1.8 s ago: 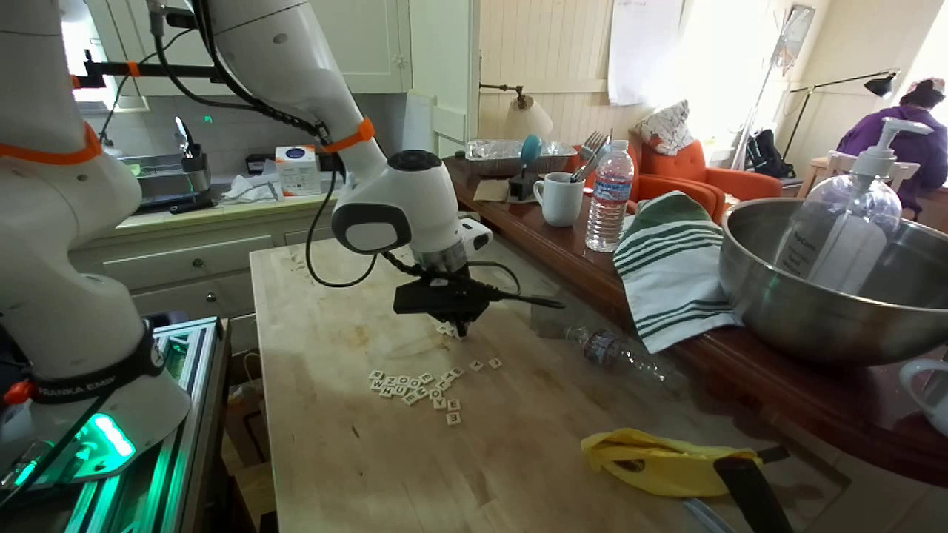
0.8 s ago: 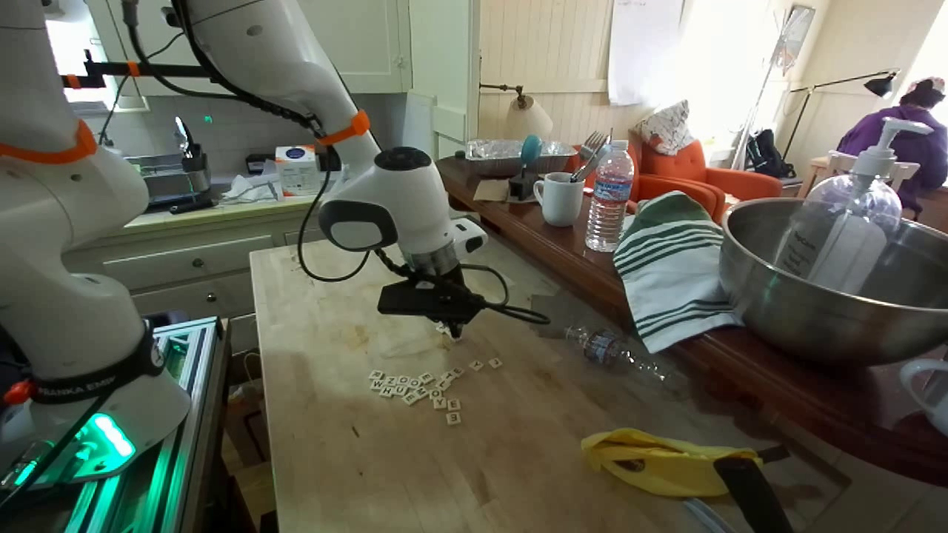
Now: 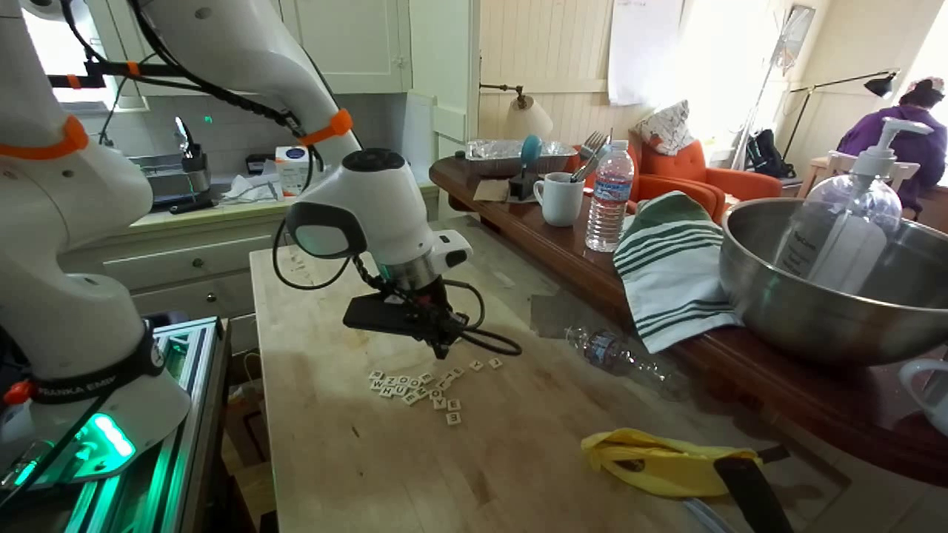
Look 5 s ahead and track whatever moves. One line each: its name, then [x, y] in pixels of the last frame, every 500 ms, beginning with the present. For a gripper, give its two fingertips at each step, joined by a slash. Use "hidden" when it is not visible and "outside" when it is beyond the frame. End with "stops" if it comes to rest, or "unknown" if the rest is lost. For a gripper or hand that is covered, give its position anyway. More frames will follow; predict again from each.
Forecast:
cream letter tile: [443, 385] [443, 385] [443, 385] [443, 384] [443, 381] [446, 372] [449, 367] [451, 372] [452, 373] [452, 371] [452, 364]
gripper: [443, 355]/[442, 355] [453, 362]/[452, 362] [450, 371]/[449, 371] [446, 376]/[445, 376] [446, 371]/[446, 371] [446, 369]/[446, 369] [449, 359]/[449, 359] [451, 369]/[450, 368] [454, 370]/[454, 370] [454, 368]/[454, 368] [453, 360]/[452, 359]

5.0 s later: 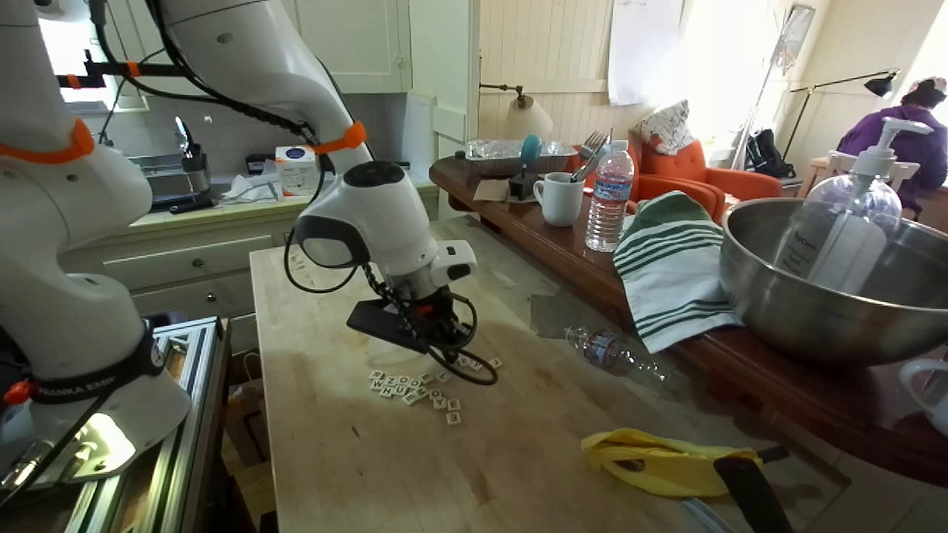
cream letter tile: [452, 364] [455, 359] [461, 354] [464, 349] [463, 346] [462, 343] [460, 340] [456, 338] stops
gripper: [453, 360]/[452, 359] [457, 355]/[456, 355] [463, 350]/[463, 350] [465, 345]/[465, 345] [465, 342]/[464, 342] [463, 340]/[463, 340] [461, 338]/[461, 337] [458, 336]/[458, 336] [458, 334]/[458, 334] [459, 326]/[459, 326] [456, 319]/[455, 319]

